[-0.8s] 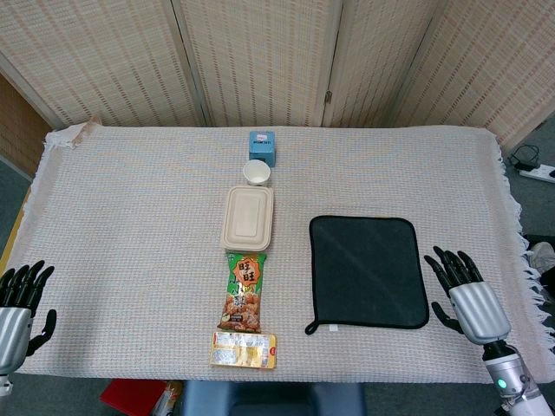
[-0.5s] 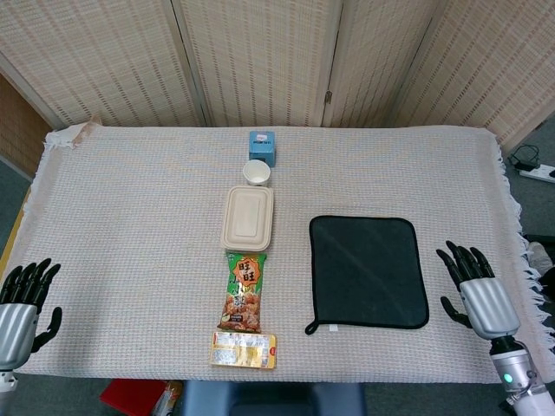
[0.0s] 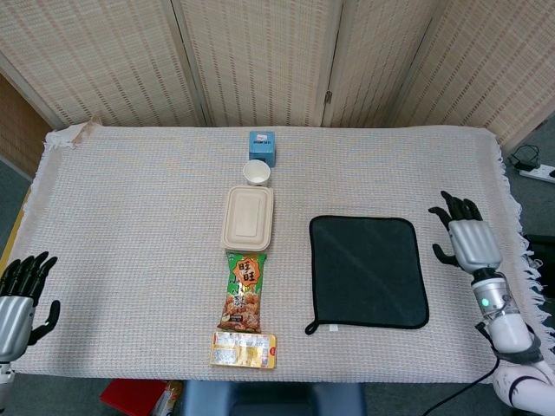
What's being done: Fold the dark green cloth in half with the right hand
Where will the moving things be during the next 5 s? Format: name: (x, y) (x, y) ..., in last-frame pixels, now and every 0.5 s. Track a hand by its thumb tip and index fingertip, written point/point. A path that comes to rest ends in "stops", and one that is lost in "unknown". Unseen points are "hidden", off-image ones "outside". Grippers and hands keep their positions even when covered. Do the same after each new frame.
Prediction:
dark green and yellow cloth: (367, 273) (367, 273) (367, 273) (367, 273) (367, 274) (367, 274) (368, 278) (368, 289) (368, 292) (369, 296) (369, 297)
right robot hand: (435, 245)/(429, 210) (370, 206)/(376, 179) (365, 210)/(370, 182) (362, 215)/(365, 185) (365, 220)/(366, 188) (366, 222)/(365, 191) (369, 236)/(365, 203) (373, 274)/(362, 237) (365, 295)/(352, 260) (362, 302)/(353, 276) (368, 309)/(351, 288)

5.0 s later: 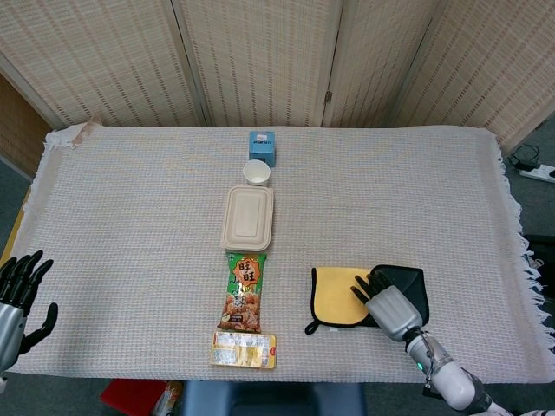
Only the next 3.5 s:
left robot hand: (54, 304)/(52, 260) (59, 302)/(59, 258) (59, 298)/(59, 255) (60, 296)/(60, 253) (61, 295)/(61, 252) (66, 296)/(67, 254) (67, 298)/(70, 256) (68, 300)/(70, 257)
right robot hand: (368, 309)/(351, 288) (376, 276)/(370, 256) (370, 264)/(365, 237) (374, 266)/(365, 233) (387, 274)/(376, 238) (409, 301)/(396, 264) (424, 319)/(406, 277) (432, 327)/(410, 283)

